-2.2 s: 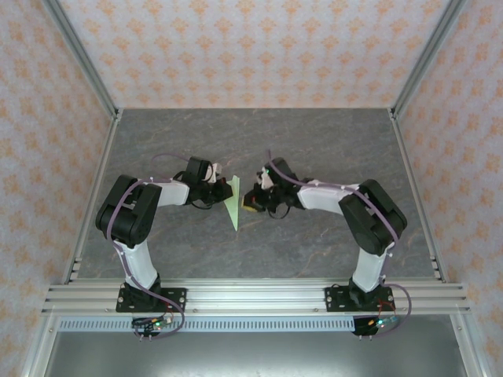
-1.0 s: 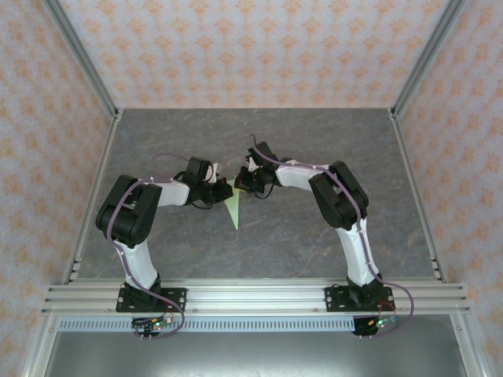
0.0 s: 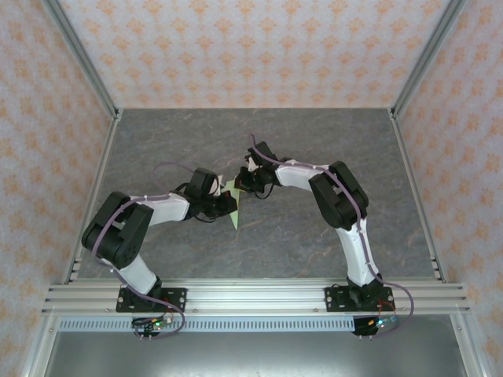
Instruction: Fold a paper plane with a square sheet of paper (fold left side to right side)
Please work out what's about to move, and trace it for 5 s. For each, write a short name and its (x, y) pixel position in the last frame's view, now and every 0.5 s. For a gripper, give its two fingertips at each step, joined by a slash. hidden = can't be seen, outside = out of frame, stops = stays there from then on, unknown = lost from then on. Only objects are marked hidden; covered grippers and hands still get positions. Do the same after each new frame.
robot's right gripper: (236, 188)/(236, 188) (238, 186)/(239, 186) (232, 198)/(233, 198) (234, 201)/(234, 201) (234, 197)/(234, 197) (235, 187)/(235, 187) (238, 176)/(238, 176) (248, 168)/(248, 168) (230, 180)/(230, 180) (232, 185)/(232, 185) (233, 185)/(233, 186)

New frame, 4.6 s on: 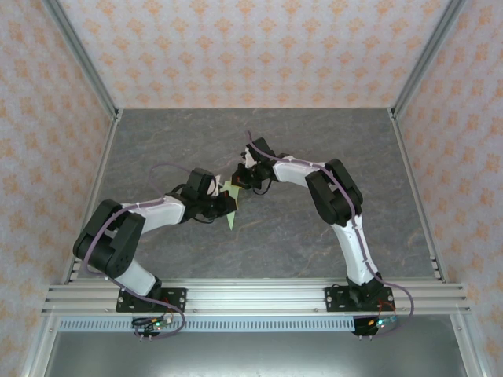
light green folded paper plane: (230, 199) (230, 199) (230, 198) (230, 198) (230, 198) (229, 199) (231, 200) (238, 201) (260, 200) (282, 199) (282, 199)
robot's left gripper: (237, 208)/(237, 208) (237, 214)/(237, 214) (231, 225)/(231, 225) (225, 236)/(225, 236) (196, 207)/(201, 206) (180, 206)/(188, 204) (180, 208)/(188, 205) (180, 208)/(189, 206) (183, 210)/(192, 207) (187, 203)/(198, 199) (189, 198)/(206, 193)
robot's right gripper: (232, 185)/(232, 185) (233, 186)/(233, 186) (233, 186)/(234, 186) (233, 185)/(234, 185) (233, 173)/(246, 173) (221, 202)/(236, 197) (236, 201)/(242, 199) (247, 201)/(248, 201) (277, 198)/(278, 198) (292, 190)/(304, 188) (275, 211)/(293, 209)

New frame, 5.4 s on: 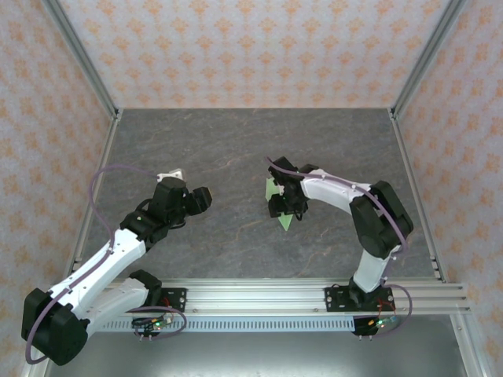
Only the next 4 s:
light green folded paper plane: (282, 199) (282, 199) (280, 177) (278, 168) stops
robot's left gripper: (189, 198)/(206, 193) (190, 197)/(207, 192) (191, 194)/(209, 189) (198, 195)/(220, 191) (198, 194)/(223, 191) (191, 187)/(218, 182) (145, 180)/(175, 172) (148, 183)/(176, 181) (148, 180)/(176, 177)
robot's right gripper: (276, 214)/(291, 211) (281, 212)/(289, 210) (281, 194)/(282, 194) (276, 175)/(277, 175) (275, 180)/(281, 179) (279, 168)/(295, 167) (338, 171)/(367, 178) (342, 175)/(368, 183) (340, 174)/(366, 181)

